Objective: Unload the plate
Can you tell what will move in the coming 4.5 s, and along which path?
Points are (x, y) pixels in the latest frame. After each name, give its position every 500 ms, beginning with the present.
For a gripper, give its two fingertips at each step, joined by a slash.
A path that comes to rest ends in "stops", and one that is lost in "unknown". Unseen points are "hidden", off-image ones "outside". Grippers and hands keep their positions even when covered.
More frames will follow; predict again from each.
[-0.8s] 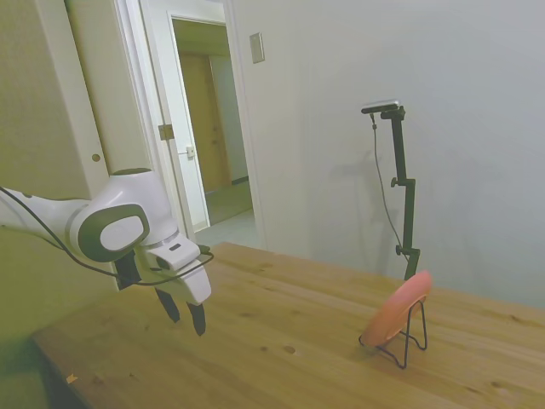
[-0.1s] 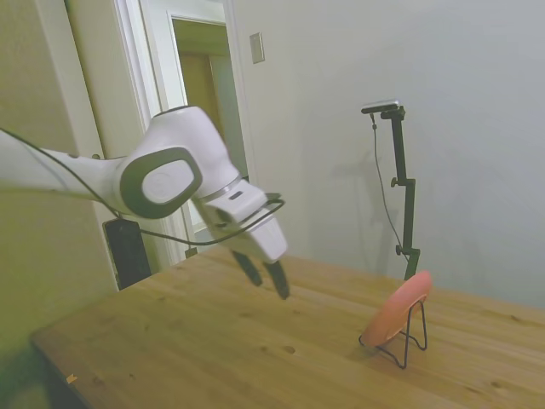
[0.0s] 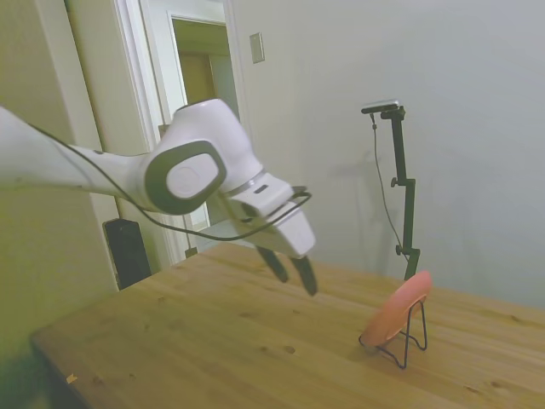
orange plate: (397, 309) (398, 310) (399, 311) (399, 312) (399, 312) (399, 312) (395, 304) (357, 263) (251, 258) (211, 302)
gripper: (314, 292)/(288, 280) (396, 284)/(364, 274) (438, 295)/(402, 288) (445, 304)/(410, 297) (440, 300)/(405, 294) (425, 297)/(406, 294) (418, 293)/(415, 293) (396, 254)/(396, 254) (260, 245)/(260, 245) (236, 308)/(236, 308)

